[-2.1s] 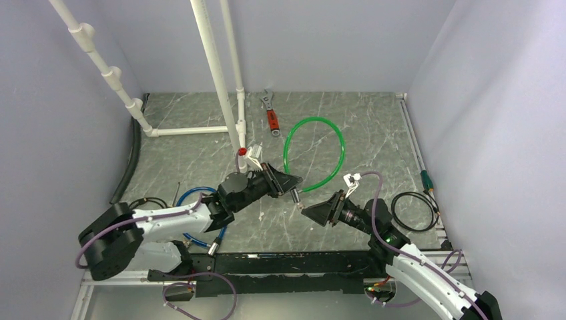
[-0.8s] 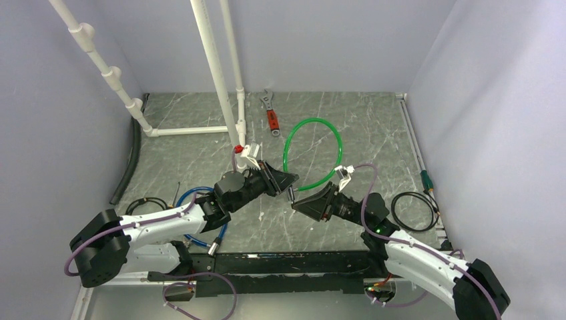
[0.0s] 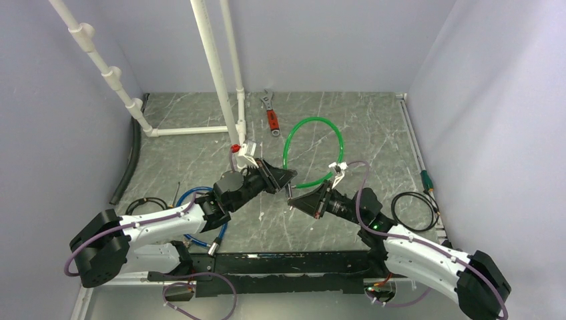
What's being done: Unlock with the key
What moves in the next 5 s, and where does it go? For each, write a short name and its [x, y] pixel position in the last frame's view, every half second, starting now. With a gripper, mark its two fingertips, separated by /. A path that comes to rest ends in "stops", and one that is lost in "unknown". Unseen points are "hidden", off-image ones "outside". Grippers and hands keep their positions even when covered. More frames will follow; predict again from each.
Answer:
green cable lock: [313, 155] [309, 152] [308, 151] [309, 152] [299, 152] [288, 154] [283, 155] [282, 156] [280, 156] [284, 155] [288, 149]
small dark keys: [291, 203] [292, 202] [292, 202] [291, 202] [290, 194] [288, 193] [286, 193] [284, 193] [284, 193] [285, 195] [289, 197]
robot's left gripper: [294, 172]/[295, 172] [291, 170]/[293, 170] [291, 170]/[294, 170] [290, 168]/[293, 168] [285, 163]/[287, 162] [281, 166]/[283, 165] [277, 167]/[279, 165] [276, 169]/[278, 168] [275, 169]/[277, 168] [278, 169]/[280, 167] [282, 166]/[284, 165]
robot's right gripper: [290, 200]/[290, 200] [292, 197]/[292, 197] [294, 198]/[295, 197] [286, 193]/[296, 187] [291, 197]/[305, 189] [288, 195]/[302, 188] [285, 193]/[297, 186] [282, 194]/[292, 188] [283, 192]/[285, 191] stops

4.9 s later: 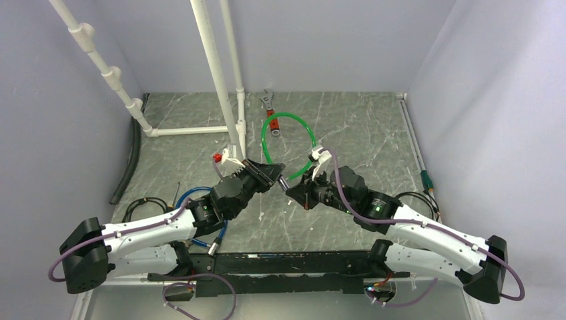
small dark keys: [289, 197] [290, 195] [290, 206] [283, 212] [282, 213] [284, 212] [287, 216] [291, 213] [294, 212] [293, 213] [285, 207]
robot's left gripper: [282, 166]/[283, 165] [285, 166]/[286, 165] [283, 167]/[284, 168] [283, 177]/[284, 178] [286, 179]/[287, 181] [286, 178]/[287, 179] [285, 181]/[286, 183] [276, 181]/[285, 186] [283, 189]/[289, 191] [287, 190]/[288, 190] [280, 185]/[281, 185]
robot's right gripper: [287, 190]/[288, 190] [289, 191]/[289, 191] [285, 196]/[285, 194] [291, 201]/[296, 186] [296, 189]/[306, 195] [292, 175]/[298, 182] [300, 166]/[300, 167] [306, 169]/[307, 169] [308, 165]/[309, 166] [309, 165]/[309, 166] [307, 166]/[319, 169]

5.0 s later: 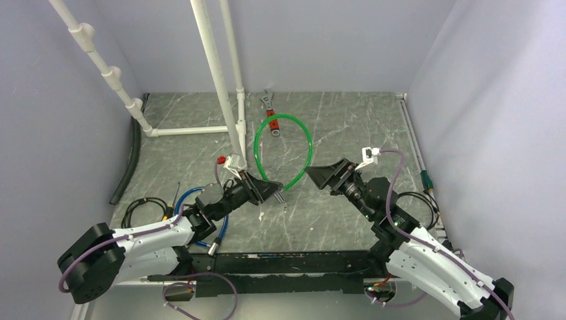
green cable lock: [283, 155] [285, 155] [283, 155] [283, 154] [286, 154] [288, 160] [288, 167] [288, 172] [286, 171] stops
robot's right gripper: [306, 168]/[318, 171] [293, 178]/[299, 181] [298, 176]/[299, 177] [299, 175]/[300, 175] [294, 177]/[304, 176] [299, 198]/[309, 192] [283, 215]/[295, 208] [279, 205]/[288, 201] [280, 204]/[281, 204] stops

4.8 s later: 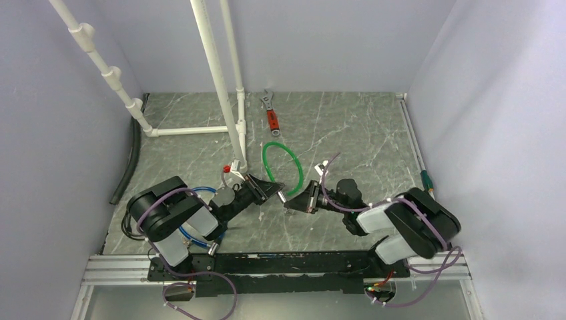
green cable lock: [282, 171] [285, 171] [286, 174] [285, 175] [270, 178] [283, 175] [294, 171] [299, 168] [318, 150] [327, 142] [329, 141]
small dark keys: [287, 206] [288, 208] [289, 213] [290, 214] [294, 215] [304, 217] hidden hidden [293, 171] [297, 164] [300, 159]
robot's left gripper: [283, 186]/[284, 185] [284, 187]/[285, 186] [285, 190]/[286, 190] [285, 192]/[286, 192] [284, 200]/[285, 199] [293, 204]/[295, 203] [287, 215]/[298, 213] [294, 215]/[300, 212] [283, 218]/[296, 219] [231, 204]/[252, 204] [192, 189]/[218, 190]
robot's right gripper: [284, 204]/[284, 204] [285, 197]/[287, 199] [300, 193]/[314, 200] [287, 190]/[302, 202] [289, 191]/[290, 192] [302, 188]/[303, 188] [314, 181]/[315, 182] [320, 179]/[321, 179] [344, 167]/[345, 168] [351, 144]/[361, 155] [319, 138]/[340, 148]

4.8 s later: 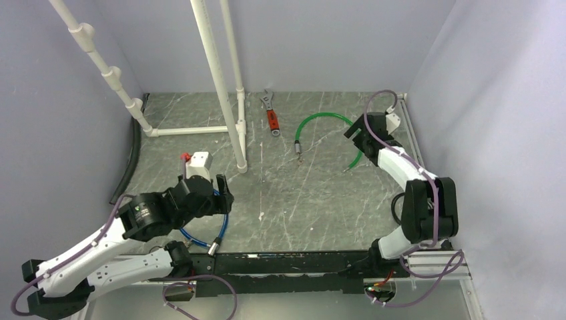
blue cable lock: [202, 218] [202, 218] [202, 218] [203, 219] [225, 214] [281, 199] stops
robot's left gripper: [209, 197]/[233, 197] [174, 190]/[199, 189] [168, 190]/[193, 189] [164, 191]/[189, 188] [179, 188]/[204, 188] [184, 188]/[209, 189] [164, 171]/[188, 172] [156, 173]/[181, 174] [156, 173]/[181, 175] [157, 174]/[182, 175] [160, 174]/[186, 175]
robot's right gripper: [348, 133]/[366, 148] [266, 181]/[291, 182] [216, 220]/[241, 218] [219, 231]/[223, 230] [257, 217]/[258, 217] [295, 201]/[311, 200] [223, 214]/[236, 210] [178, 244]/[183, 241] [178, 254]/[182, 252] [190, 255]/[195, 252] [212, 229]/[217, 227]

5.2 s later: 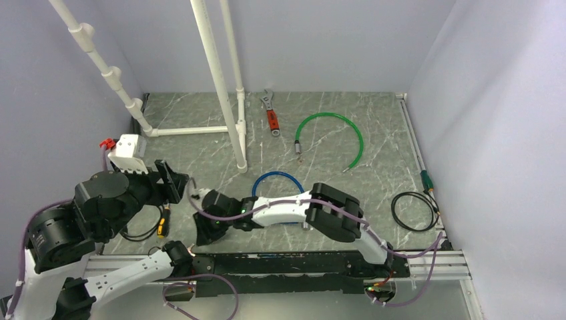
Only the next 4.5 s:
small silver keys: [191, 250] hidden hidden hidden [256, 218] [256, 218] [256, 218] [256, 218] [257, 220] [262, 225]
robot's left gripper: [163, 173]/[188, 175] [164, 172]/[190, 174] [165, 172]/[191, 174] [167, 172]/[192, 174] [186, 184]/[211, 186] [218, 208]/[240, 209] [241, 207]/[261, 210] [248, 214]/[261, 217] [257, 214]/[257, 214] [258, 211]/[258, 211]
robot's right gripper: [198, 245]/[203, 241] [178, 257]/[183, 253] [181, 254]/[186, 250] [212, 227]/[217, 224] [256, 215]/[262, 211] [285, 202]/[298, 200] [290, 203]/[303, 201] [293, 204]/[306, 202] [297, 204]/[309, 203] [296, 199]/[308, 198]

